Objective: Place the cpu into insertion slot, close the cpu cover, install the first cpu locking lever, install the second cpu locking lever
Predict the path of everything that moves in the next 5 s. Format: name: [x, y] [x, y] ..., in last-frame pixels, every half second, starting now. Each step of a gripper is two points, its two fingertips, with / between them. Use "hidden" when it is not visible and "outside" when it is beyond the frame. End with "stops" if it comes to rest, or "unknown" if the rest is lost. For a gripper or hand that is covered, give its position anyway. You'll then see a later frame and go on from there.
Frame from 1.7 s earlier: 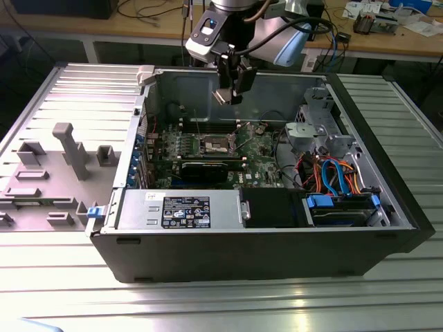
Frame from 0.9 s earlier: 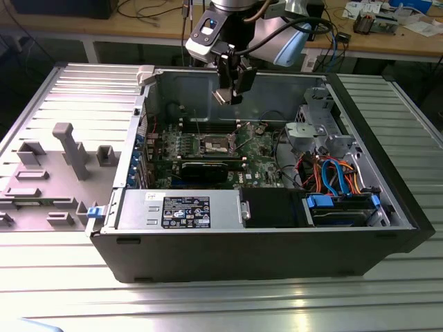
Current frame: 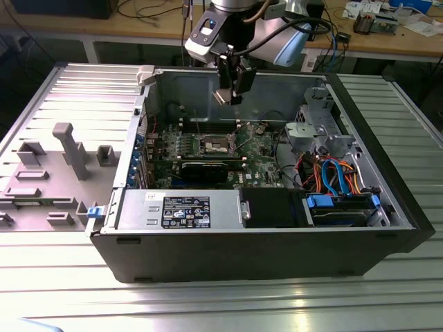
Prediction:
gripper: [234, 103]/[225, 90] [233, 104]/[225, 91] [232, 105]/[225, 92] [232, 106]/[226, 93] [232, 107]/[226, 94] [232, 107]/[226, 94] [232, 107]/[226, 94] [231, 108]/[227, 94] [231, 109]/[227, 96] [230, 111]/[227, 97] [230, 113]/[227, 99]

